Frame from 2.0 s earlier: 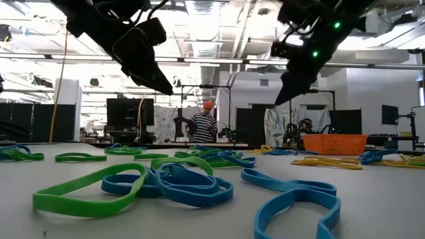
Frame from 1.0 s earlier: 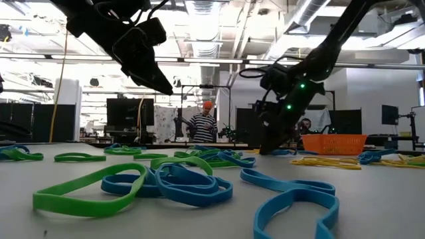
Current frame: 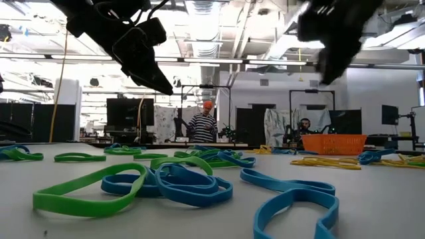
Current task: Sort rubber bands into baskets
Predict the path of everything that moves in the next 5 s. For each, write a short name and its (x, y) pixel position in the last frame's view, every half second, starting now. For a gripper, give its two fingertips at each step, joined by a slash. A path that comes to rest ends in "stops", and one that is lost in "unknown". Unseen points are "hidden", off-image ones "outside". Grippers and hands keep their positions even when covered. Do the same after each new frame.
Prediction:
blue rubber band: (327, 90) (399, 52) hidden hidden hidden hidden hidden hidden hidden hidden hidden
blue rubber band: (377, 155) (377, 155) (377, 155) (377, 155) (377, 155) (377, 155) (377, 155) (377, 155) (376, 155) (371, 137) (355, 104)
blue rubber band: (369, 159) (369, 159) (369, 159) (369, 159) (369, 159) (369, 159) (369, 159) (368, 158) (367, 157) (347, 145) (345, 152)
blue rubber band: (369, 157) (369, 157) (369, 157) (369, 157) (369, 157) (369, 157) (369, 157) (368, 156) (367, 156) (356, 142) (342, 153)
robot's right gripper: (326, 84)/(326, 84) outside outside outside outside outside (408, 105)/(407, 103) (368, 138)/(374, 134) (375, 163)/(380, 160) (367, 137)/(367, 137) (351, 95)/(353, 98)

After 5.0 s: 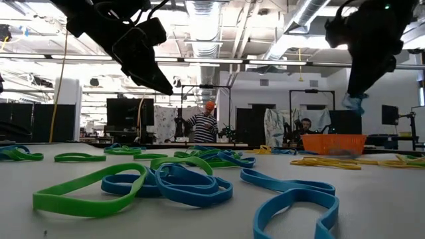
blue rubber band: (355, 104) (354, 142) (353, 157) (363, 137) (379, 105) (406, 76) hidden hidden hidden hidden hidden
blue rubber band: (345, 152) (352, 157) (355, 159) stops
robot's right gripper: (351, 95)/(353, 98) (351, 98)/(355, 103) (355, 144)/(356, 141) (358, 159)/(359, 157) (352, 123)/(352, 123) outside outside outside outside outside (368, 128)/(365, 128)

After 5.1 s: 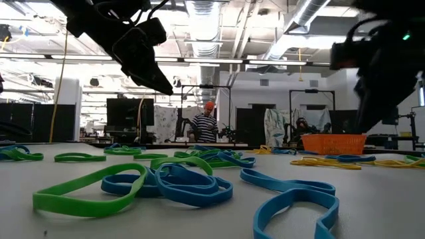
blue rubber band: (356, 159) (356, 159) (355, 159) (358, 141) (384, 115) (398, 101) (396, 97) (390, 120) (383, 146) (376, 171) (399, 130)
yellow rubber band: (327, 163) (327, 163) (327, 163) (329, 151) (354, 136) (373, 143) (381, 168) stops
robot's right gripper: (361, 134)/(359, 134) (349, 159)/(348, 160) (351, 165)/(351, 165) (351, 144)/(351, 144) (370, 104)/(370, 104) (388, 99)/(385, 101) (389, 83)/(378, 93) (389, 72)/(389, 72) (383, 150)/(362, 154) (386, 177)/(385, 177) (409, 137)/(408, 137)

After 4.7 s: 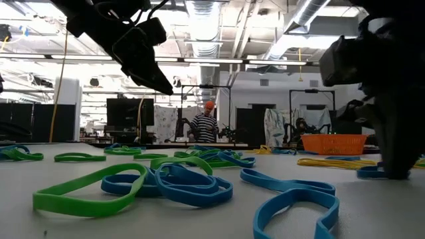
blue rubber band: (383, 173) (413, 92) hidden hidden hidden hidden hidden hidden hidden hidden hidden
blue rubber band: (343, 158) (343, 158) (343, 158) (343, 158) (343, 158) (343, 158) (343, 158) (343, 158) (339, 157) (336, 156) (333, 155)
robot's right gripper: (399, 177)/(399, 177) outside outside outside outside outside outside/(414, 86) (337, 126)/(339, 125) (328, 163)/(333, 162) (322, 161)/(324, 161) (311, 145)/(312, 145)

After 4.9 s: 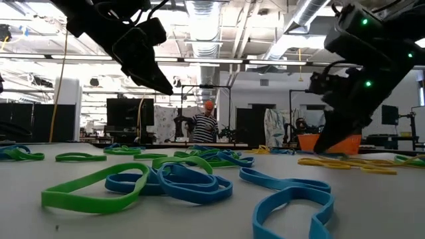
blue rubber band: (333, 155) (333, 156) (334, 156) (335, 157) (335, 157) (335, 154) (331, 140) (342, 109) (367, 90) hidden hidden
robot's right gripper: (315, 151)/(315, 151) (306, 109)/(306, 110) (343, 137)/(346, 137) (344, 141)/(348, 140) (331, 151)/(335, 150) (323, 163)/(326, 162) (323, 138)/(323, 138) (318, 97)/(318, 97) outside outside outside

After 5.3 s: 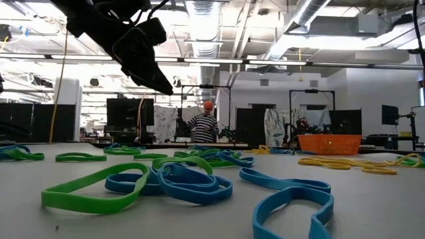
tangled blue rubber bands: hidden hidden hidden hidden hidden hidden hidden (423, 157) (407, 127) (400, 115) (402, 122)
robot's right gripper: outside outside outside outside outside outside outside outside (422, 111)/(422, 111) (409, 92)/(407, 93) outside/(424, 97)

